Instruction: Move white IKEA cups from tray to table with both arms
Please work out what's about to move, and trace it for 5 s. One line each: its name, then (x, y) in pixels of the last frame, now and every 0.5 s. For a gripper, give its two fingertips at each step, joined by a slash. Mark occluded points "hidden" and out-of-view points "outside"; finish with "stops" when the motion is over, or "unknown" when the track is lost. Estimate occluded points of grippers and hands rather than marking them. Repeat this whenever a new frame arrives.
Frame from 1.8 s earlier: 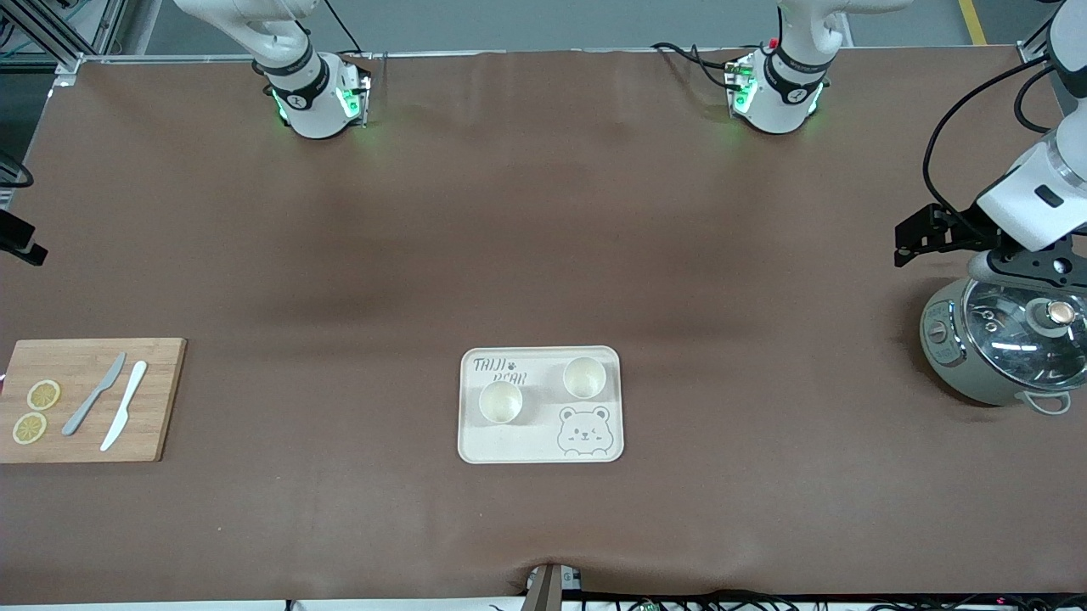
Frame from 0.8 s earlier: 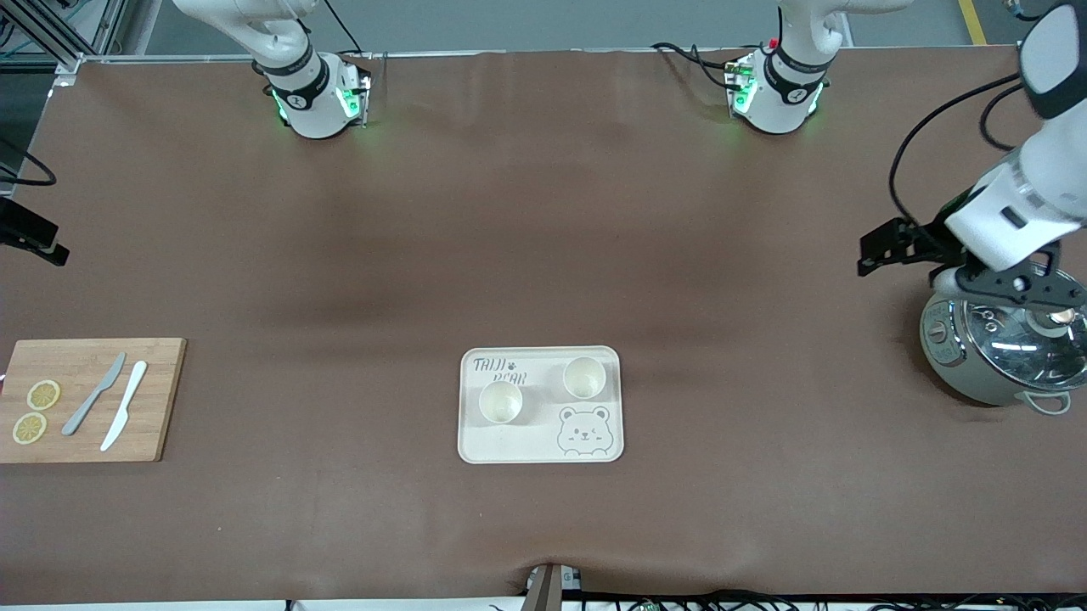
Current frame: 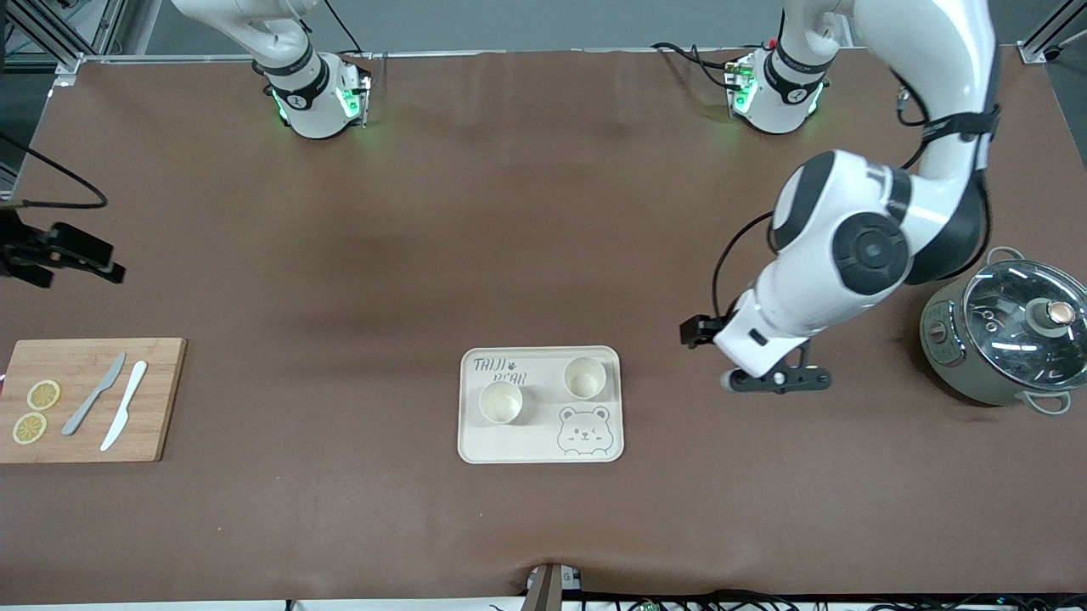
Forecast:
white cup: (584, 377) (584, 377) (584, 377) (584, 377) (584, 377) (584, 377) (584, 378) (582, 380) (582, 383) (624, 373) (700, 349)
robot's left gripper: (689, 343)/(746, 342) (624, 376)/(675, 367) (605, 372)/(654, 364) (595, 380)/(643, 373) (584, 385)/(630, 378) (577, 389)/(623, 382) (571, 387)/(615, 381) (577, 387)/(606, 383) (590, 386)/(592, 386) (637, 374)/(639, 373) (712, 355)/(714, 355)
robot's right gripper: (58, 282)/(124, 278) (169, 330)/(229, 324) (318, 347)/(373, 353) (411, 365)/(462, 373) (440, 385)/(487, 392) (443, 394)/(490, 401) (449, 399)/(494, 404) (460, 399)/(504, 403) (467, 402)/(501, 405) (484, 405)/(486, 405) (487, 408)/(489, 408)

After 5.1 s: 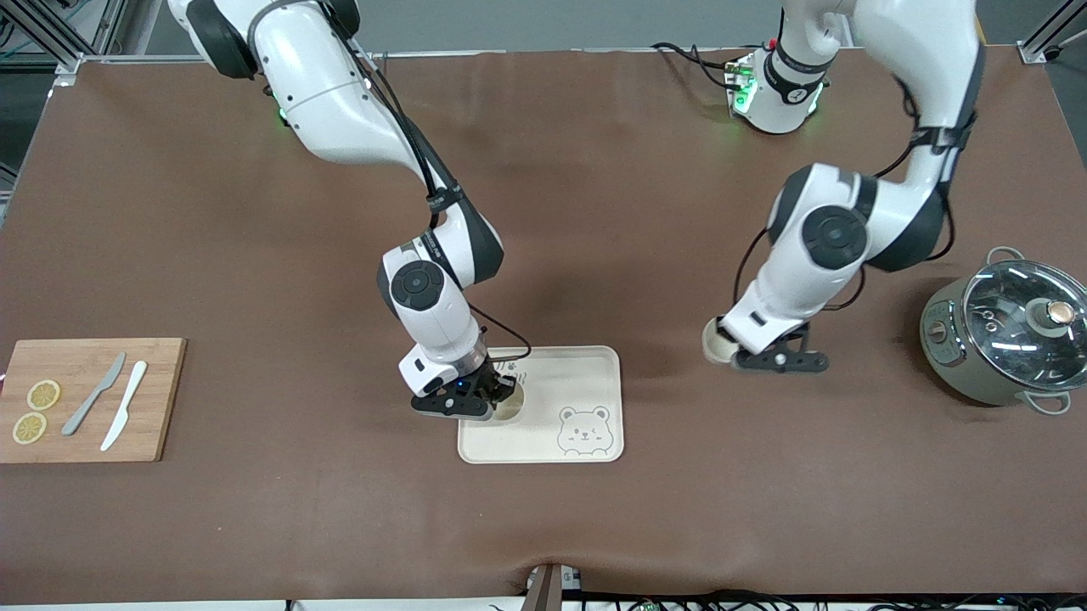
white cup: (503, 401) (479, 355) (309, 343) (225, 357) (242, 370) (245, 378) (251, 381) (257, 382) stops
white cup: (724, 341) (761, 302) (759, 294) stops
robot's left gripper: (738, 346)/(740, 346) (777, 308)/(779, 309) (772, 300)/(773, 301) (773, 291)/(775, 291) (777, 293)/(778, 294) (776, 296)/(777, 296) (774, 299)/(776, 299) (765, 298)/(780, 302) (757, 284)/(798, 297) (787, 297)/(834, 310) (820, 332)/(878, 339)
robot's right gripper: (491, 406)/(492, 406) (458, 359)/(460, 359) (289, 350)/(291, 350) (205, 369)/(207, 368) (226, 381)/(228, 380) (230, 390)/(232, 389) (240, 393)/(242, 393) (243, 392)/(245, 391) (244, 392)/(250, 390) (224, 398)/(262, 383) (167, 397)/(210, 374)

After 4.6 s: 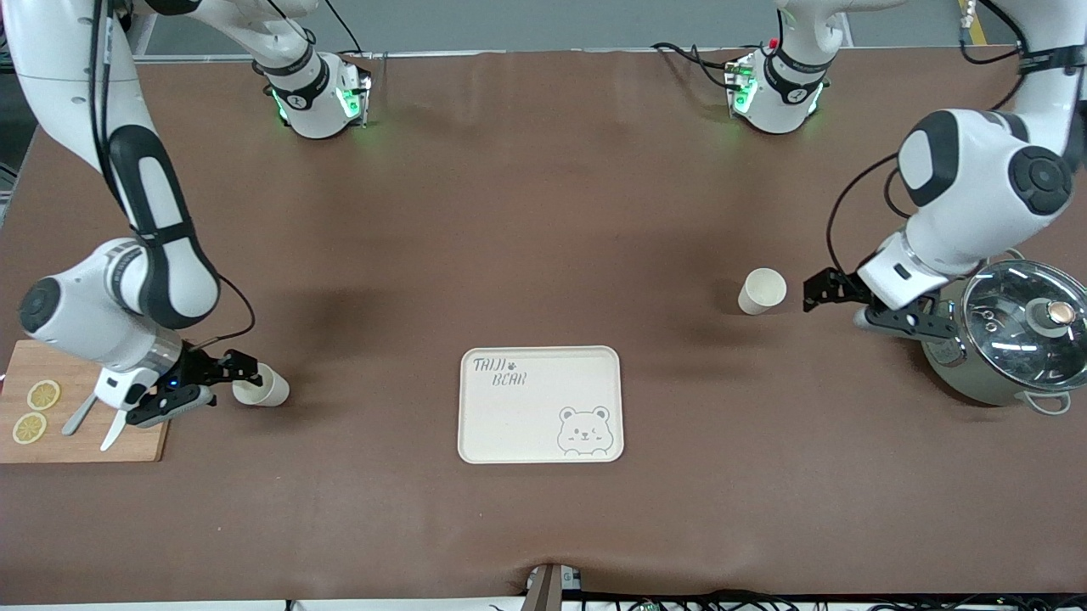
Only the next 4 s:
robot's left gripper: (805, 307)/(855, 317) (830, 334)/(891, 341) (873, 298)/(942, 306) (863, 254)/(936, 266) (892, 242)/(966, 254) (884, 243)/(957, 256) (874, 245)/(945, 259) stops
robot's right gripper: (216, 400)/(258, 382) (135, 387)/(181, 363) (57, 294)/(119, 277) (39, 218)/(103, 213) (23, 210)/(95, 213) outside/(67, 237) outside/(66, 251) outside/(64, 252) outside/(51, 251)

